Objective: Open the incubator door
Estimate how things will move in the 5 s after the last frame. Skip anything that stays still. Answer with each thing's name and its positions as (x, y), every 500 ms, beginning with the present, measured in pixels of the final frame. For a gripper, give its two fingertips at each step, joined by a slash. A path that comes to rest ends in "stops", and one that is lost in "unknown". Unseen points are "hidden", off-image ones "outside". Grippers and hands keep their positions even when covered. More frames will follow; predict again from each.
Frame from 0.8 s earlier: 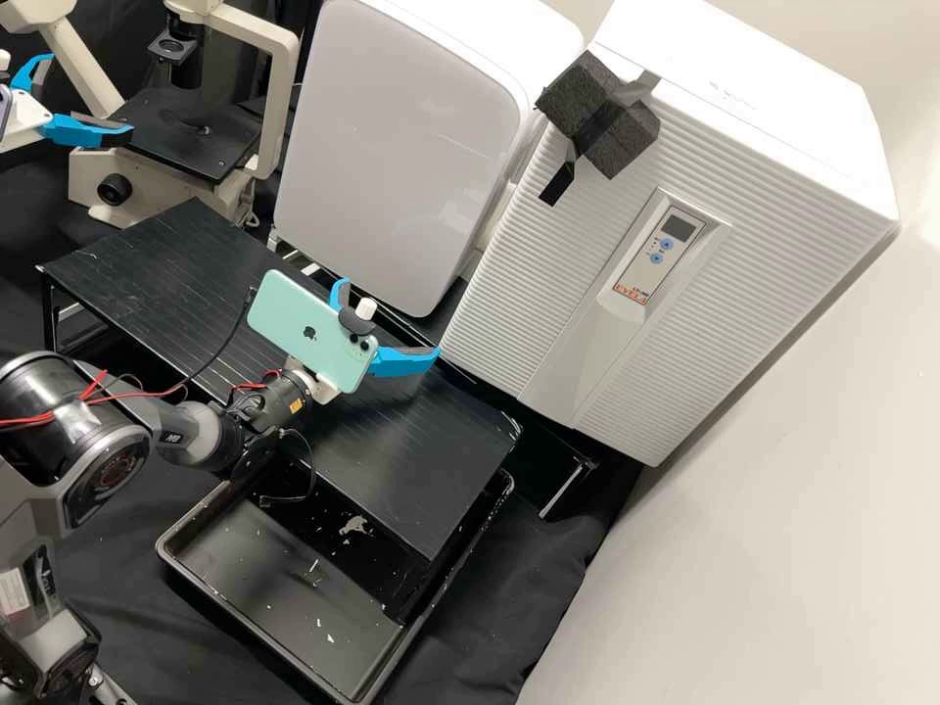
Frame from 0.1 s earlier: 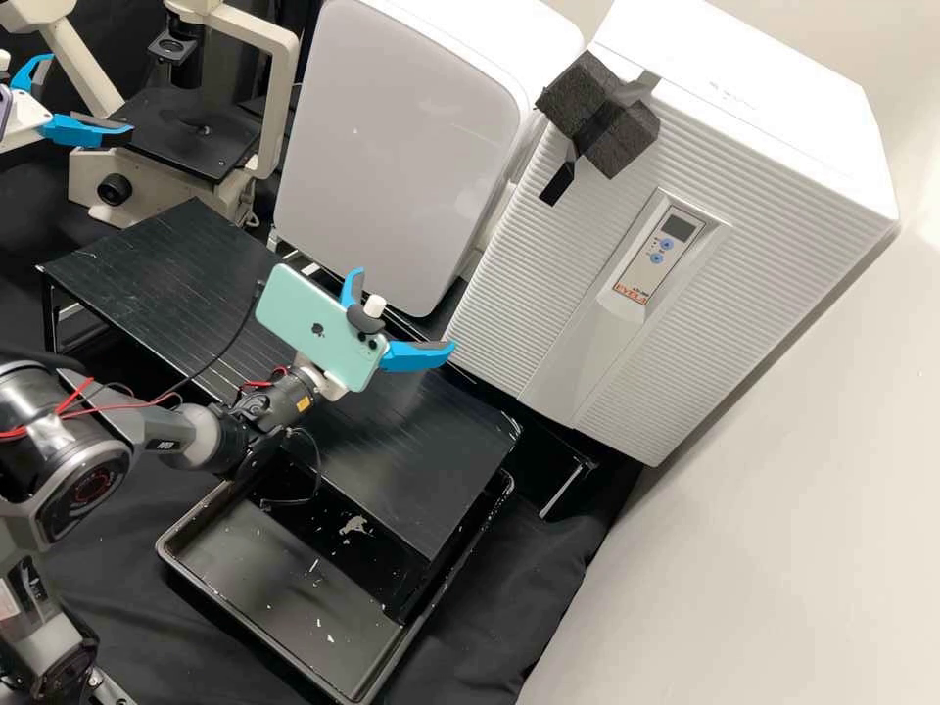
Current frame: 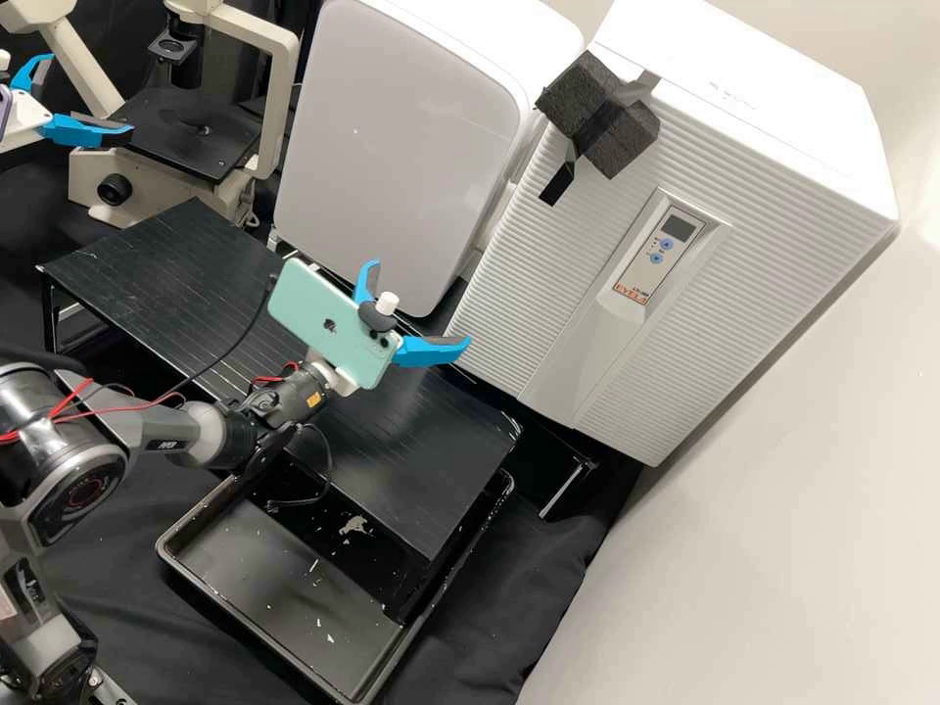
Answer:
right gripper: (378, 261)/(468, 339) (457, 213)/(545, 305) (484, 183)/(565, 283) (503, 184)/(575, 288) (509, 197)/(575, 291) (509, 201)/(568, 283) (508, 203)/(559, 276) (506, 199)/(550, 262) (490, 192)/(534, 252) (497, 191)/(550, 267) (507, 197)/(556, 271)

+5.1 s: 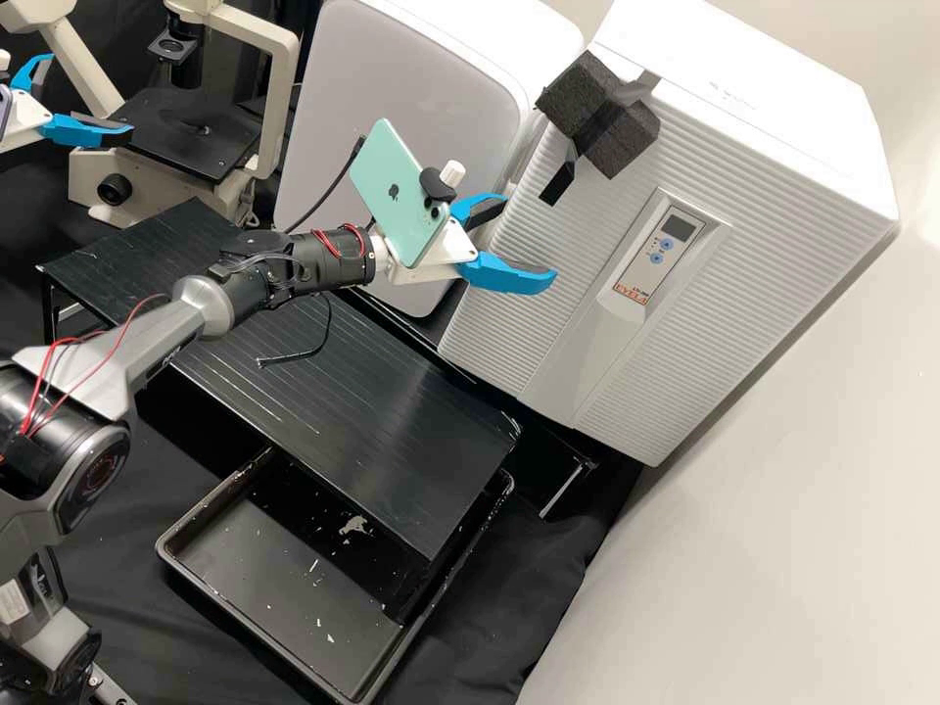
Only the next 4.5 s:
white ribbed incubator door: (637, 276) (637, 276) (637, 276) (637, 276) (637, 276) (641, 282) (648, 299) (676, 358) (676, 368) (666, 355)
right gripper: (508, 198)/(557, 272) (510, 200)/(549, 259) (509, 202)/(546, 253) (508, 203)/(544, 253) (504, 211)/(539, 257) (498, 235)/(527, 274) (503, 260)/(524, 303) (541, 291)/(553, 382) (495, 212)/(534, 322) (386, 134)/(481, 235)

